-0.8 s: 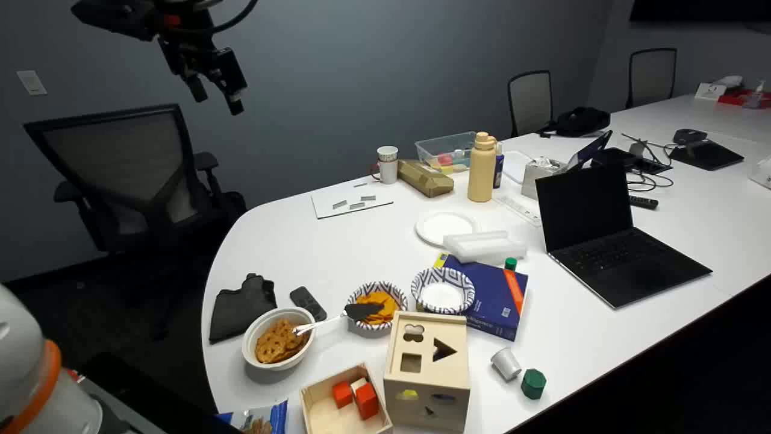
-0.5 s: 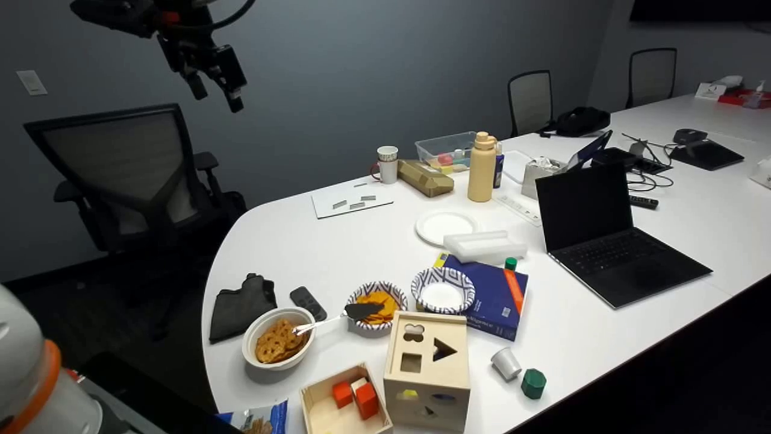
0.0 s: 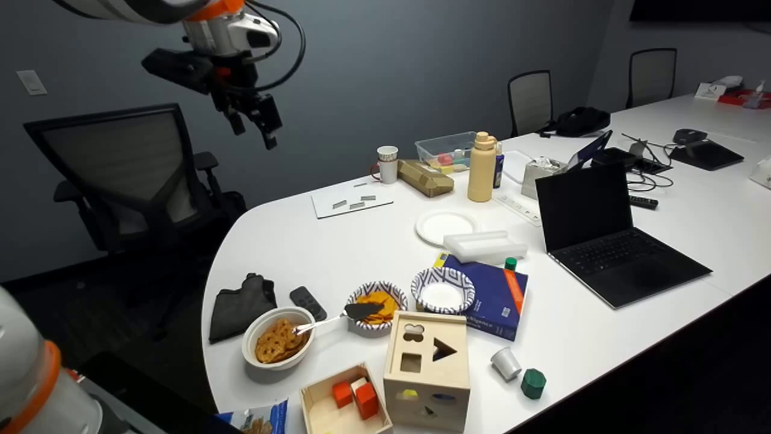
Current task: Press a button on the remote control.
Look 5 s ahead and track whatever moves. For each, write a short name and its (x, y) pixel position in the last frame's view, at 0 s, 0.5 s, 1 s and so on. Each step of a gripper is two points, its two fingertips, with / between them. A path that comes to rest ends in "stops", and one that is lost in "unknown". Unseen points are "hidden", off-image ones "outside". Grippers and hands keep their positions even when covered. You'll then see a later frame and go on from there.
gripper: (273, 148)/(243, 136) (301, 204)/(276, 189) (298, 250)/(280, 228) (290, 267)/(283, 254) (293, 273)/(293, 273) (300, 285)/(300, 285) (303, 293)/(303, 293) (307, 300)/(307, 299) (309, 305)/(309, 305) stops

